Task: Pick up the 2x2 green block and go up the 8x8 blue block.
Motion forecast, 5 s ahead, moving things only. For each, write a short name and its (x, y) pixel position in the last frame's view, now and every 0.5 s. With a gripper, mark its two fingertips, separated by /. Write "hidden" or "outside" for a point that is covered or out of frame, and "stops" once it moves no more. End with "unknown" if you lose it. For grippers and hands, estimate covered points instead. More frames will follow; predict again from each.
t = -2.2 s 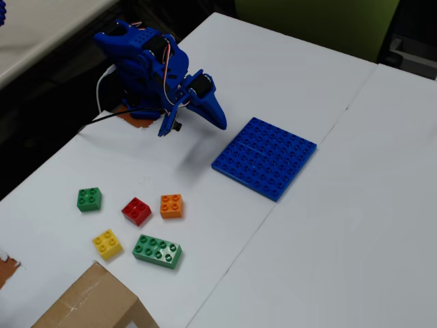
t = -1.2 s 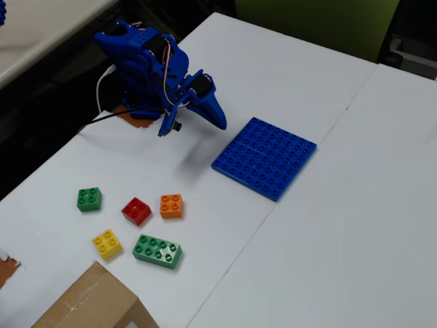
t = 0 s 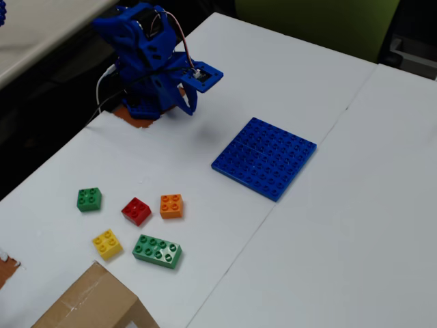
small green 2x2 block: (89, 200) (89, 200) (89, 200) (89, 200) (89, 200) (103, 188) (116, 177) (145, 152) (195, 108) (197, 64) (249, 71)
blue robot gripper: (191, 115)/(194, 111) (155, 114)/(171, 107) (104, 141)/(143, 133) (81, 168)/(123, 161) (66, 195)/(105, 189) (84, 187)/(116, 180) (102, 179)/(126, 171) (133, 158)/(152, 147) (185, 117)/(201, 100) (187, 74)/(203, 55) (239, 83)/(253, 62)

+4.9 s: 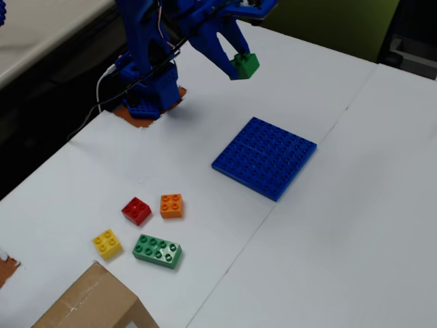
small green 2x2 block: (244, 66) (269, 92) (273, 94) (272, 96) stops
blue robot gripper: (234, 78)/(248, 57) (259, 104)/(272, 83) (264, 106)/(276, 86) (263, 107)/(275, 88) stops

